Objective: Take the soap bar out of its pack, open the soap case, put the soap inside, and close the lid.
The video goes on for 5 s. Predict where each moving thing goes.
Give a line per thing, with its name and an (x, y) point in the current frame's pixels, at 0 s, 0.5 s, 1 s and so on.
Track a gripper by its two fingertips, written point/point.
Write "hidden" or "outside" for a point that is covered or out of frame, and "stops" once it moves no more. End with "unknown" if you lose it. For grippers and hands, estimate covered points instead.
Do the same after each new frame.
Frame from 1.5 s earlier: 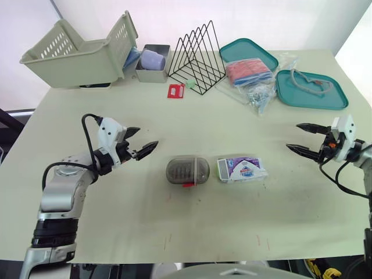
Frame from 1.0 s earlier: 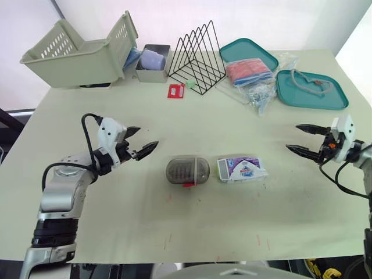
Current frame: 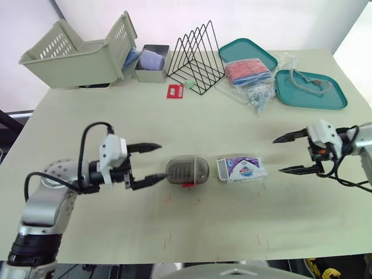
purple and white soap pack: (242, 169) (241, 171) (239, 172) (241, 172) (253, 166) (265, 159) (277, 160) (301, 155) (316, 121) (320, 126) (323, 127)
green soap bar: (235, 170) (232, 172) (228, 175) (228, 175) (239, 168) (250, 160) (253, 160) stops
left gripper: (162, 146)/(169, 174) (164, 148)/(171, 177) (167, 150)/(173, 181) (169, 152)/(175, 183) (170, 152)/(176, 183) (171, 152)/(177, 184) (173, 153)/(178, 185) (173, 155)/(180, 185) (174, 155)/(181, 185) (174, 152)/(180, 184) (175, 150)/(181, 181)
right gripper: (272, 142)/(278, 170) (266, 150)/(271, 170) (260, 157)/(263, 170) (258, 162)/(260, 169) (272, 158)/(272, 165) (285, 153)/(285, 160) (297, 153)/(296, 160) (324, 148)/(323, 156) (331, 127)/(327, 133) (325, 133)/(320, 137) (328, 112)/(311, 122)

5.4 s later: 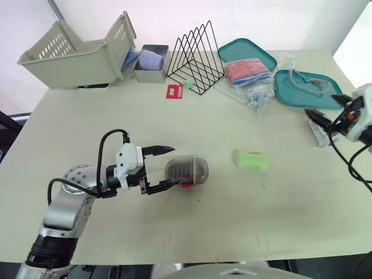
translucent grey soap case body: (182, 171) (182, 171) (182, 171) (183, 171) (184, 171) (185, 170) (186, 170) (195, 162) (209, 152) (214, 153) (216, 151)
clear soap case lid: (202, 170) (202, 170) (202, 170) (203, 170) (204, 170) (205, 170) (206, 170) (216, 161) (232, 151) (238, 151) (239, 150)
slotted grey soap tray: (188, 171) (188, 171) (188, 171) (188, 171) (189, 171) (190, 171) (192, 170) (201, 162) (215, 153) (220, 153) (221, 151)
left gripper: (176, 149)/(183, 179) (177, 152)/(180, 182) (179, 154)/(179, 184) (180, 155)/(180, 185) (182, 157)/(182, 184) (183, 157)/(183, 183) (184, 157)/(184, 183) (191, 149)/(193, 175) (206, 140)/(208, 167) (212, 139)/(213, 167) (212, 138)/(214, 166)
right gripper: (331, 95)/(304, 109) (300, 143)/(294, 169) (283, 161)/(289, 194) (278, 164)/(285, 198) (275, 166)/(283, 200) (274, 166)/(282, 200) (274, 166)/(281, 200) (268, 153)/(273, 181) (246, 143)/(245, 153) (240, 148)/(235, 152) (238, 150)/(233, 150)

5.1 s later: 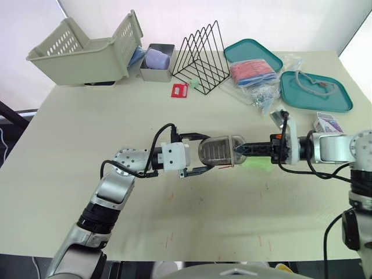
translucent grey soap case body: (216, 151) (214, 150) (212, 150) (211, 151) (211, 152) (210, 152) (210, 152) (208, 154) (205, 157) (204, 155) (203, 151)
clear soap case lid: (239, 150) (237, 148) (241, 145) (266, 141) (291, 138) (295, 135) (288, 132) stops
slotted grey soap tray: (221, 151) (220, 150) (217, 150) (217, 151) (216, 152) (216, 152) (215, 152) (213, 154) (210, 157) (213, 157) (218, 156)
left gripper: (212, 138)/(214, 166) (211, 137)/(213, 165) (209, 138)/(211, 165) (207, 139)/(210, 166) (207, 140)/(209, 167) (206, 140)/(208, 167) (206, 140)/(208, 167) (204, 142)/(205, 168) (202, 145)/(201, 169) (200, 144)/(199, 166) (200, 142)/(198, 162)
right gripper: (238, 150)/(233, 149) (239, 149)/(235, 147) (243, 146)/(239, 145) (266, 142)/(263, 140) (289, 138)/(286, 136) (293, 135)/(290, 132) (287, 132)/(285, 127) (286, 145)/(284, 155) (285, 163)/(285, 190) (284, 166)/(283, 196) (283, 166)/(282, 195)

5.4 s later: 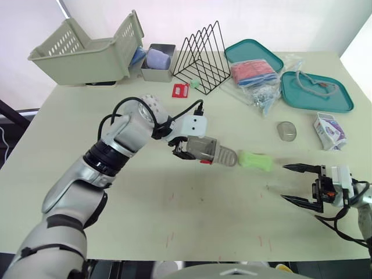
translucent grey soap case body: (202, 149) (187, 155) (187, 154) (188, 152) (184, 155) stops
left gripper: (199, 140)/(196, 159) (183, 145)/(181, 165) (183, 144)/(182, 164) (184, 141)/(183, 163) (181, 144)/(179, 166) (178, 145)/(176, 169) (176, 143)/(175, 170) (169, 141)/(168, 164) (172, 132)/(178, 156) (175, 163)/(185, 187) (174, 171)/(184, 197)
right gripper: (282, 166)/(280, 195) (283, 166)/(281, 194) (284, 163)/(281, 192) (284, 163)/(282, 191) (283, 163)/(282, 191) (283, 163)/(282, 191) (284, 163)/(282, 191) (283, 161)/(282, 189) (275, 150)/(275, 179) (257, 148)/(257, 175) (250, 148)/(247, 172)

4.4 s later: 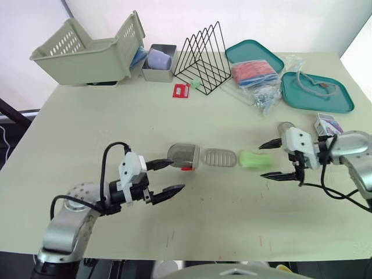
green soap bar: (256, 161) (256, 161) (256, 160) (256, 160) (249, 150) (227, 152) (221, 153) (220, 154) (219, 157) stops
left gripper: (175, 161)/(185, 185) (173, 171)/(183, 196) (176, 171)/(185, 198) (179, 171)/(188, 200) (178, 171)/(187, 199) (173, 163)/(185, 189) (171, 162)/(184, 187) (171, 159)/(184, 184) (171, 152)/(183, 178) (173, 146)/(179, 172) (176, 141)/(174, 166)
right gripper: (259, 148)/(260, 176) (249, 148)/(247, 172) (251, 151)/(249, 170) (253, 153)/(250, 168) (247, 143)/(245, 158) (225, 145)/(223, 161) (219, 146)/(217, 161) (232, 147)/(230, 165) (256, 149)/(253, 173) (269, 157)/(266, 185) (274, 168)/(272, 197)

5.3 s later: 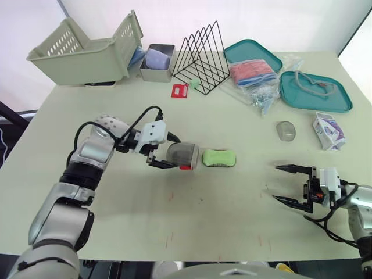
right gripper: (276, 167)/(272, 196) (277, 167)/(274, 195) (278, 167)/(275, 195) (276, 168)/(275, 197) (244, 152)/(245, 180) (228, 147)/(228, 173) (220, 146)/(219, 171) (220, 148)/(219, 169) (220, 150)/(219, 168) (221, 149)/(220, 167) (217, 148)/(217, 166)

